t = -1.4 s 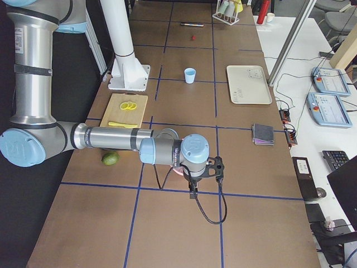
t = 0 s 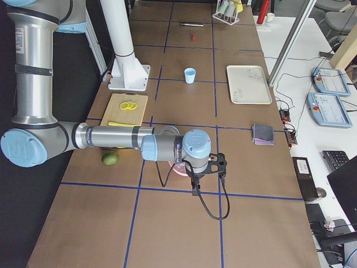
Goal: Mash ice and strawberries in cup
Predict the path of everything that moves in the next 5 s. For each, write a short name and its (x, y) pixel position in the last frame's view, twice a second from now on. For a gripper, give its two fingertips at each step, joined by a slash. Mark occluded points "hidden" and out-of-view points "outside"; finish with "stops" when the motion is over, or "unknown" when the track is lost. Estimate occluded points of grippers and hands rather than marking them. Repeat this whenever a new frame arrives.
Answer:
robot's right gripper: (195, 170)/(196, 191) (199, 156)/(199, 175) (197, 133)/(196, 151) (191, 131)/(190, 146) (188, 134)/(186, 148) (185, 140)/(183, 152) (183, 143)/(182, 154) (181, 147)/(181, 157) (180, 149)/(179, 159) stops

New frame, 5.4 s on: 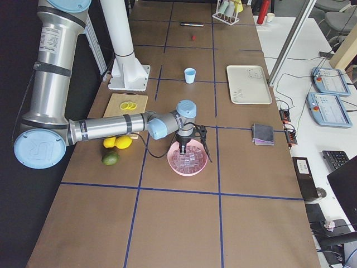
clear ice cube: (182, 153) (185, 134) (197, 105) (198, 90) (197, 80) (195, 69) (193, 68) (191, 70) (190, 70) hidden hidden
robot's right gripper: (181, 151)/(181, 154) (184, 134)/(184, 138) (198, 102)/(198, 105) (199, 77)/(198, 80) (198, 64)/(198, 67) (196, 64)/(195, 66) (194, 68)/(193, 70) (191, 69)/(191, 71) (190, 69)/(189, 71) (189, 68)/(189, 72) (190, 65)/(188, 72)

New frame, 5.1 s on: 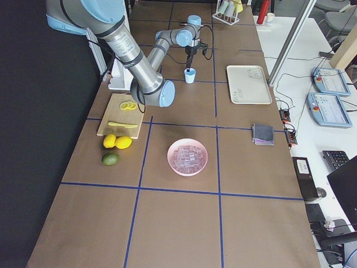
robot's right gripper: (190, 64)/(188, 72) (191, 61)/(189, 69) (190, 61)/(189, 71) (185, 74)/(184, 85) (181, 94)/(183, 106) (181, 119)/(184, 133) (180, 138)/(182, 153) (180, 146)/(182, 162) (183, 149)/(185, 163) (184, 155)/(185, 167) (184, 156)/(186, 168)

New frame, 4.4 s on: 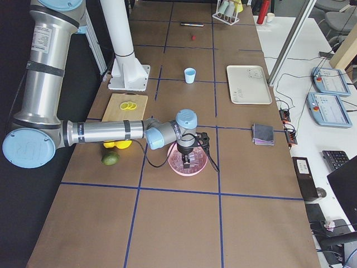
clear ice cube: (189, 166) (189, 166) (189, 166) (189, 166) (189, 166) (188, 164) (186, 157) (188, 141) (192, 118) (195, 97) (193, 84)
robot's left gripper: outside outside outside outside outside outside outside outside outside/(198, 3) (200, 4)/(199, 8) (200, 8)/(199, 13)
robot's right gripper: (184, 155)/(185, 167) (184, 156)/(186, 168) (184, 156)/(186, 167) (186, 156)/(188, 167) (185, 158)/(187, 168) (185, 159)/(186, 167) (184, 159)/(185, 162) (189, 136)/(189, 140) (195, 111)/(195, 115) (191, 82)/(191, 85) (189, 68)/(188, 70)

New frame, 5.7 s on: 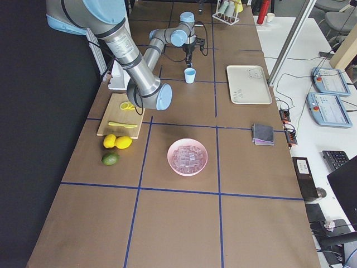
robot's right gripper: (189, 65)/(189, 67) (190, 66)/(190, 68) (190, 67)/(190, 70) (191, 64)/(189, 71) (191, 61)/(190, 69) (192, 70)/(190, 79) (192, 92)/(192, 104) (190, 120)/(192, 133) (190, 139)/(192, 153) (190, 146)/(191, 160) (189, 151)/(191, 162)

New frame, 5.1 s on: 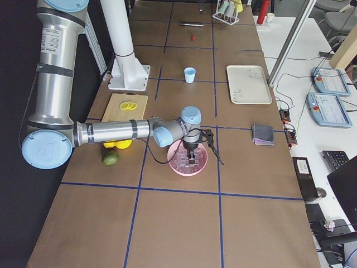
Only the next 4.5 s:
clear ice cube: (193, 160) (193, 160) (194, 159) (199, 140) (202, 118) (197, 101) (193, 83) (189, 67) stops
robot's right gripper: (189, 152)/(191, 163) (190, 153)/(192, 163) (193, 156)/(193, 160) (196, 140)/(197, 143) (201, 101)/(201, 105) (193, 71)/(193, 74) (189, 67)/(189, 69) stops

